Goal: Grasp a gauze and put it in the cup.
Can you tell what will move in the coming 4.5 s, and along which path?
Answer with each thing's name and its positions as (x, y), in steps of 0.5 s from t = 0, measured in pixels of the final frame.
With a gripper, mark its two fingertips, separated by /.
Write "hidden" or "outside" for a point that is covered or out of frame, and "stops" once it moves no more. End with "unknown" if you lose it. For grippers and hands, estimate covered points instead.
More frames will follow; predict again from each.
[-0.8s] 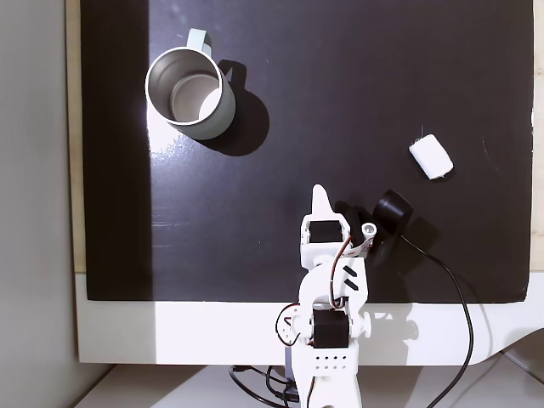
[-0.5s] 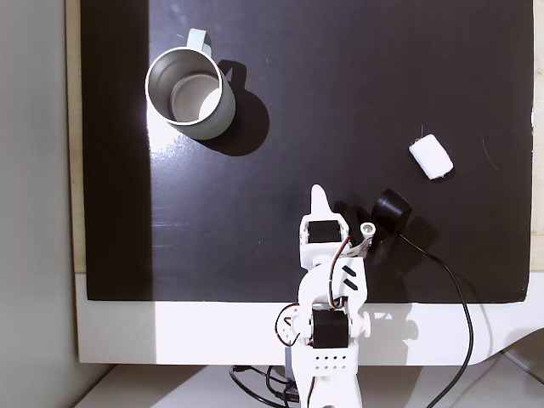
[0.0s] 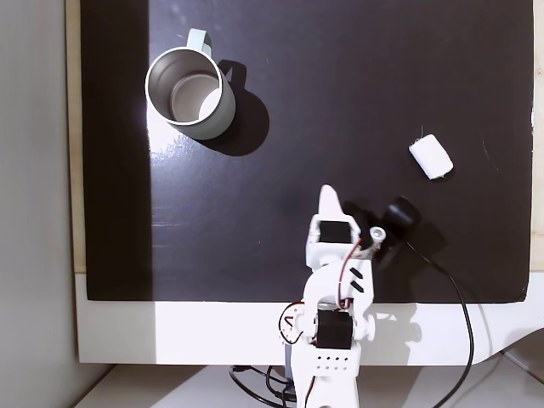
white gauze roll: (431, 156) (431, 156) (431, 156) (431, 156) (431, 156) (432, 157) (433, 152) (428, 124) (337, 80) hidden
gripper: (329, 187)/(329, 187) (378, 189)/(388, 183) (417, 179)/(450, 166) (426, 175)/(458, 161) (427, 166)/(455, 152) (424, 158)/(445, 147) (429, 161)/(435, 158) (430, 133)/(437, 128) (363, 83)/(369, 76) (205, 77)/(205, 68)

